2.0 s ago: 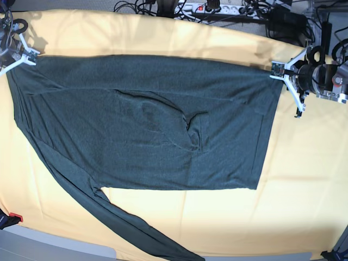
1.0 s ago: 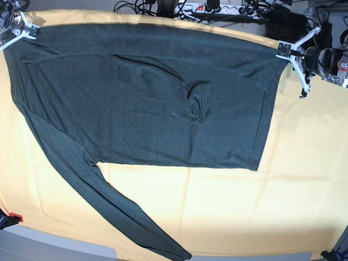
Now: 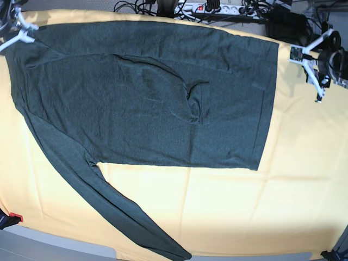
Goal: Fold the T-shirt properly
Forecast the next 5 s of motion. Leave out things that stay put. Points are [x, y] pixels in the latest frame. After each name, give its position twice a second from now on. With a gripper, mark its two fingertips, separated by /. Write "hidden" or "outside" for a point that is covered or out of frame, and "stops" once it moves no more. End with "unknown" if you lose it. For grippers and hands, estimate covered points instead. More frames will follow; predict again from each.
robot's left gripper: [302, 69]/[304, 53] [290, 101]/[290, 83] [296, 159]/[288, 145] [284, 165]/[274, 164] [253, 170]/[241, 169] [239, 159]/[239, 159] [242, 170]/[242, 170] [241, 170]/[240, 170] [241, 170]/[241, 170] [241, 170]/[241, 170] [245, 178]/[245, 178]
robot's right gripper: [9, 34]/[2, 51] outside outside outside outside outside [18, 133]/[1, 137] [39, 157]/[28, 154] [57, 153]/[48, 151] [44, 153]/[44, 153] [40, 158]/[39, 158]

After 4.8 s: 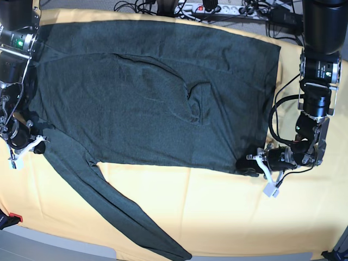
dark green long-sleeved T-shirt: [140, 103] [142, 114] [142, 125] [142, 120] [140, 114] [139, 107] [137, 104] [135, 101] stops
robot's left gripper: [241, 171]/[241, 171] [246, 185]/[246, 185] [239, 200]/[239, 200] [229, 177]/[228, 177] [236, 151]/[236, 151] [251, 151]/[251, 151] [257, 144]/[257, 144] [257, 124]/[257, 124] [259, 126]/[254, 119] [268, 133]/[259, 121] [268, 133]/[258, 120]
robot's right gripper: [43, 156]/[42, 156] [35, 166]/[34, 166] [37, 171]/[36, 171] [40, 156]/[39, 156] [31, 144]/[30, 144] [26, 135]/[25, 136] [20, 129]/[19, 130] [21, 120]/[20, 120] [25, 113]/[18, 116] [24, 138]/[10, 142] [48, 160]/[34, 158]

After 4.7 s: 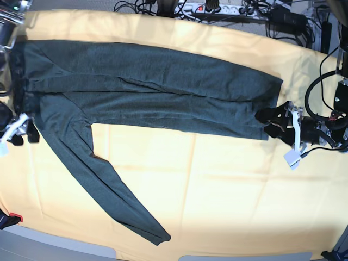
dark green long-sleeved T-shirt: [134, 99] [134, 99] [134, 99] [134, 99] [135, 99] [136, 96] [136, 94] stops
robot's left gripper: [266, 133]/[257, 121] [268, 133]/[258, 121] [263, 123]/[254, 111] [261, 126]/[252, 114] [261, 131]/[252, 120] stops
robot's right gripper: [37, 147]/[23, 149] [53, 162]/[40, 159] [65, 170]/[54, 165] [81, 164]/[79, 164] [76, 174]/[75, 174] [85, 129]/[84, 130] [97, 82]/[96, 83] [106, 61]/[105, 62] [86, 75]/[72, 95] [90, 151]/[74, 159] [130, 159]/[118, 160]

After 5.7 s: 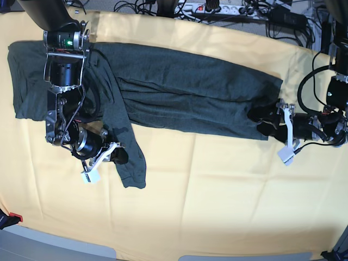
robot's left gripper: [259, 132]/[249, 120] [259, 132]/[249, 120] [259, 132]/[249, 121] [258, 132]/[249, 121] [258, 132]/[249, 121] [282, 156]/[271, 146] [308, 151]/[295, 146] [321, 145]/[308, 143] [319, 129]/[305, 128] [290, 121]/[277, 121] [255, 112]/[244, 108]
robot's right gripper: [127, 164]/[127, 164] [143, 164]/[142, 164] [180, 125]/[179, 126] [228, 118]/[227, 119] [246, 105]/[239, 119] [219, 146]/[202, 167] [94, 155]/[93, 156] [55, 105]/[54, 106] [53, 95]/[53, 96] stops

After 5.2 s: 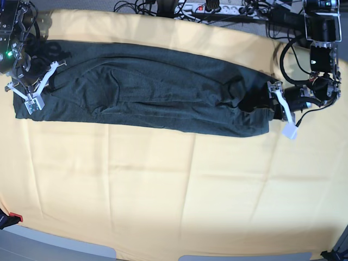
dark green long-sleeved T-shirt: [138, 89] [138, 89] [126, 89] [114, 87] [104, 86] [95, 85] stops
robot's left gripper: [249, 112]/[239, 107] [244, 113]/[243, 112] [237, 117]/[237, 117] [167, 110]/[167, 110] [128, 114]/[126, 110] [107, 99]/[102, 88] [94, 89]/[89, 77] [106, 103]/[102, 97] [119, 119]/[119, 119] [168, 126]/[168, 126] [190, 131]/[190, 131]
robot's right gripper: [53, 95]/[52, 96] [53, 95]/[52, 96] [53, 96]/[52, 96] [53, 96]/[53, 97] [53, 96]/[52, 97] [55, 96]/[51, 97] [54, 96]/[50, 97] [54, 96]/[50, 97] [24, 122]/[7, 122] [16, 85]/[6, 80] [15, 80]/[7, 77]

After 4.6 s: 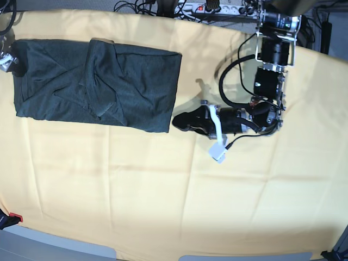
dark green long-sleeved T-shirt: [95, 85] [95, 85] [95, 85] [96, 85] [98, 85] [101, 85] [104, 85] [101, 86] [94, 86] [101, 87] [121, 89]
robot's left gripper: [176, 128]/[176, 127] [189, 131]/[189, 131] [189, 132]/[189, 132] [189, 132]/[189, 131] [189, 132]/[189, 131] [189, 132]/[188, 132] [189, 132]/[188, 132] [189, 134]/[188, 134] stops
robot's right gripper: [20, 80]/[11, 75] [14, 81]/[6, 78] [26, 82]/[18, 79] [32, 78]/[27, 74] [20, 80]/[13, 76] [49, 79]/[45, 76] [61, 87]/[57, 85] [60, 84]/[59, 84] [35, 95]/[33, 95] [51, 103]/[49, 104] [105, 108]/[103, 110]

